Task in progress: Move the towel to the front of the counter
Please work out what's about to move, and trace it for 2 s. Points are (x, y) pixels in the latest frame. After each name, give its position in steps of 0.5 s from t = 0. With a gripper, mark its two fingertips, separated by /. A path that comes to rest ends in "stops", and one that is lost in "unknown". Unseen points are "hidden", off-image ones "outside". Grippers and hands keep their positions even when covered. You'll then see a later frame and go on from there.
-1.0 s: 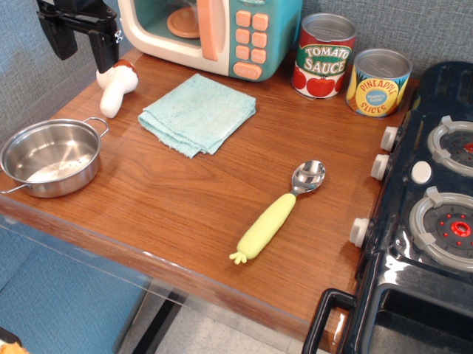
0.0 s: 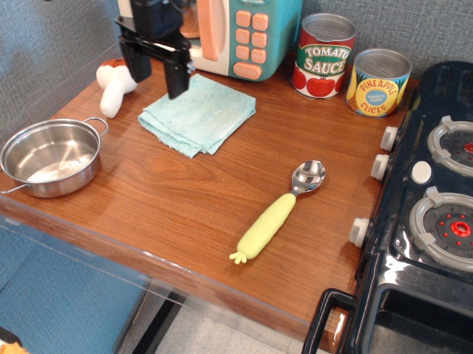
light blue folded towel: (197, 115) (197, 115) (194, 126) (183, 148) (173, 170)
black robot gripper: (140, 80)/(176, 97) (176, 102)/(209, 119) (178, 117)/(209, 138) (159, 126)/(190, 151) (140, 134)/(171, 164)

